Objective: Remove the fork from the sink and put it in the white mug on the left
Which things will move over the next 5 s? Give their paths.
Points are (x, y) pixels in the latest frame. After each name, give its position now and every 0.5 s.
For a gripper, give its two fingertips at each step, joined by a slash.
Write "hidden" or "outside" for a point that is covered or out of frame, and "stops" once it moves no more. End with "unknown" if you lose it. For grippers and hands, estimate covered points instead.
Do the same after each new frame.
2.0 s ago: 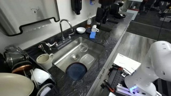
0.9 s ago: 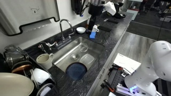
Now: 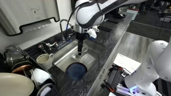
gripper: (80, 49)/(80, 55) (81, 51)/(81, 56) (81, 51)/(81, 56) (81, 52)/(79, 57) (82, 55)/(78, 61) (78, 60)/(76, 68) (79, 65)/(77, 72) (81, 65)/(80, 72) (79, 65)/(79, 73) (78, 66)/(78, 74) (78, 67)/(78, 74)

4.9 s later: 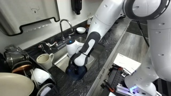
clear plastic fork: (77, 71) (77, 71) (77, 71) (77, 71) (78, 70) (79, 66) (78, 61) (77, 59) (75, 57) (72, 54) (67, 51)
gripper: (78, 67)/(78, 74) (78, 68)/(78, 73) (78, 70)/(78, 72) (78, 71)/(78, 72) (81, 70)/(81, 71) (81, 66)/(81, 67) (79, 60)/(79, 61) (78, 58)/(78, 59) (78, 58)/(78, 59) (74, 52)/(74, 53) (65, 48)/(65, 49)

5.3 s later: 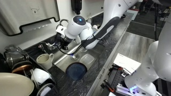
clear plastic fork: (64, 49) (63, 51) (61, 51) (54, 54) (48, 53) (44, 51) (39, 50) (36, 53) (36, 56) (39, 59) (41, 60)
gripper: (60, 47)/(61, 48) (58, 49)/(58, 50) (57, 48)/(57, 50) (50, 52)/(50, 54) (45, 49)/(44, 50) (42, 46)/(42, 47) (35, 47)/(35, 49) (30, 50)/(30, 52) (33, 55)/(33, 57) (37, 52)/(36, 59) (39, 50)/(37, 60)

